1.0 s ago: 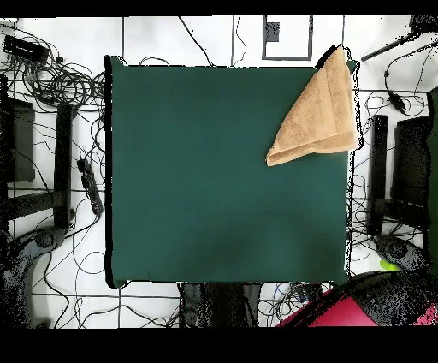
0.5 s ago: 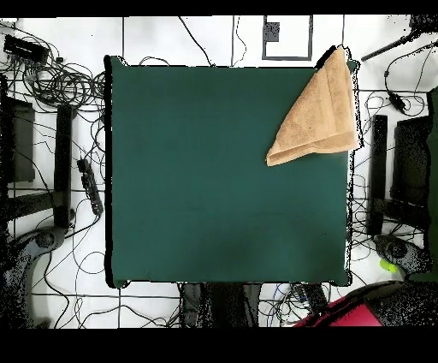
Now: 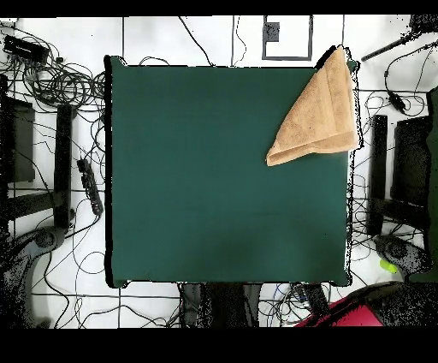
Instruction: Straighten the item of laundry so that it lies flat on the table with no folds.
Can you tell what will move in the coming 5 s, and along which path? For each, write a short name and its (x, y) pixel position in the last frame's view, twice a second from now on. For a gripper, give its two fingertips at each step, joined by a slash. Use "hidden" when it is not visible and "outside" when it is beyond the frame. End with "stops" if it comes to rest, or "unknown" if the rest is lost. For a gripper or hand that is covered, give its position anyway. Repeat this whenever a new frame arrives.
gripper: outside outside outside outside outside outside outside (343, 361)/(343, 361) (343, 341)/(343, 341) (341, 329)/(341, 329) (334, 322)/(334, 322)

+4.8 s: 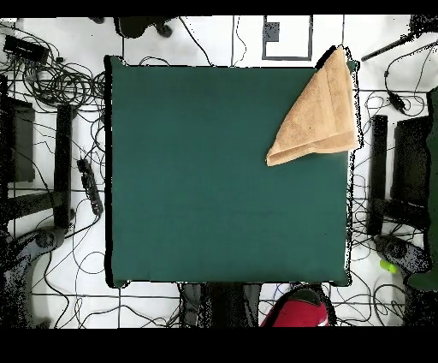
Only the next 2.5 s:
gripper: (338, 326)/(338, 326) (325, 314)/(325, 314) (318, 299)/(318, 299) (309, 278)/(309, 278) (303, 260)/(303, 260) (305, 237)/(305, 237)

